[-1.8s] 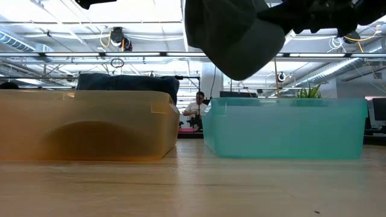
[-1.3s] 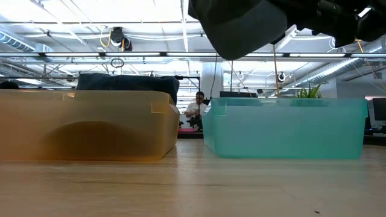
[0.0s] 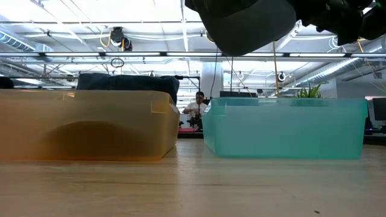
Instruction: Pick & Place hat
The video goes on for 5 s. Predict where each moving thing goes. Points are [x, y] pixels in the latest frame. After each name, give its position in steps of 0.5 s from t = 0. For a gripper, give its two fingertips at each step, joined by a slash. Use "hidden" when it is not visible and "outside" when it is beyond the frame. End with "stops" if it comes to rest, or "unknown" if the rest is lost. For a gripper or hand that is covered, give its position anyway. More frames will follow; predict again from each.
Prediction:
dark gray baseball cap: [241, 10] [241, 13] [241, 16] [238, 11] hidden [169, 6] [186, 14] [212, 33] [236, 57] [237, 81] [237, 98]
robot's left gripper: outside outside outside outside outside outside outside outside [240, 18]/[240, 18] [243, 43]/[243, 43] [239, 67]/[239, 67]
robot's right gripper: outside outside outside outside outside [258, 12]/[260, 16] [278, 16]/[282, 20] [278, 20]/[281, 23] [279, 20]/[283, 22] [278, 20]/[282, 23] [277, 32]/[281, 33]

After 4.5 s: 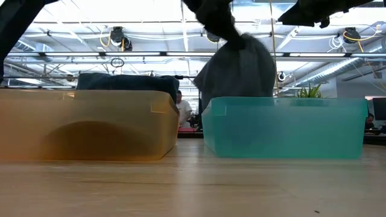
dark gray baseball cap: [237, 81] [237, 98] [239, 100] [241, 102] [243, 104] [242, 110] stops
robot's left gripper: [243, 43]/[243, 43] [239, 67]/[239, 67] [240, 70]/[240, 70] [243, 44]/[243, 44] [233, 76]/[233, 76] [227, 95]/[228, 94] [236, 78]/[238, 73] [216, 61]/[213, 52] [198, 54]/[194, 44] [238, 15]/[240, 1] [191, 27]/[192, 16]
robot's right gripper: [278, 20]/[282, 23] [277, 32]/[281, 33] [277, 35]/[280, 36] [276, 32]/[280, 34] [274, 34]/[278, 36] [272, 39]/[276, 40] [272, 40]/[276, 41] [273, 45]/[277, 46] [274, 48]/[278, 49] [274, 48]/[278, 49] [269, 46]/[273, 50]

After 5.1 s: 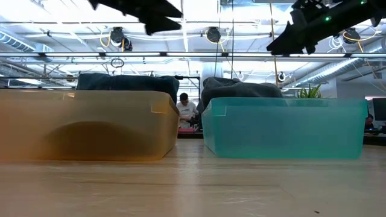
robot's left gripper: [181, 25]/[182, 14] [139, 17]/[136, 2] [124, 30]/[119, 10] [122, 29]/[116, 8] [120, 34]/[114, 13] stops
robot's right gripper: [267, 49]/[272, 52] [250, 37]/[254, 45] [238, 31]/[239, 41] [259, 20]/[256, 32] outside/[295, 11] outside outside/[363, 26] outside/[372, 22] outside/[370, 47] outside outside/[375, 110]

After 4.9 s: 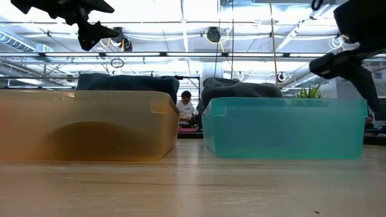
dark gray baseball cap: [370, 93] [358, 110] [374, 124] [377, 108] hidden hidden hidden [333, 21] [277, 11] [234, 7] [229, 10]
teal plastic bin: [285, 128] [285, 128] [278, 128] [266, 128] stops
robot's left gripper: [119, 35]/[114, 12] [118, 35]/[113, 12] [117, 36]/[112, 13] [117, 36]/[112, 13] [117, 36]/[112, 14] [119, 35]/[114, 13] [122, 25]/[115, 1] [125, 10]/outside [127, 10]/outside [133, 18]/outside [150, 14]/outside
robot's right gripper: outside/[381, 112] outside/[376, 127] outside outside outside outside outside [340, 8]/[340, 8] outside outside outside

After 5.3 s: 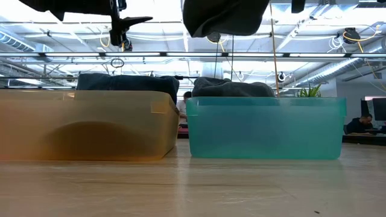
dark gray baseball cap: [226, 7] [217, 3] [222, 2] [227, 1] [232, 0] [228, 1] [224, 1] [184, 10] [143, 20] [126, 22] [153, 12]
robot's left gripper: [153, 17]/outside [157, 7]/outside [167, 1]/outside outside outside outside outside outside outside outside outside
robot's right gripper: outside outside outside outside outside outside outside outside outside/[249, 2] outside/[241, 11] outside/[234, 16]

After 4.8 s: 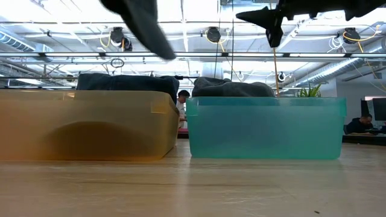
dark gray baseball cap: [139, 17] [174, 5] [187, 0] hidden hidden hidden hidden hidden [239, 1] [237, 0] [231, 0]
robot's right gripper: outside/[236, 14] outside/[233, 13] outside/[233, 9] outside outside outside outside outside outside outside outside

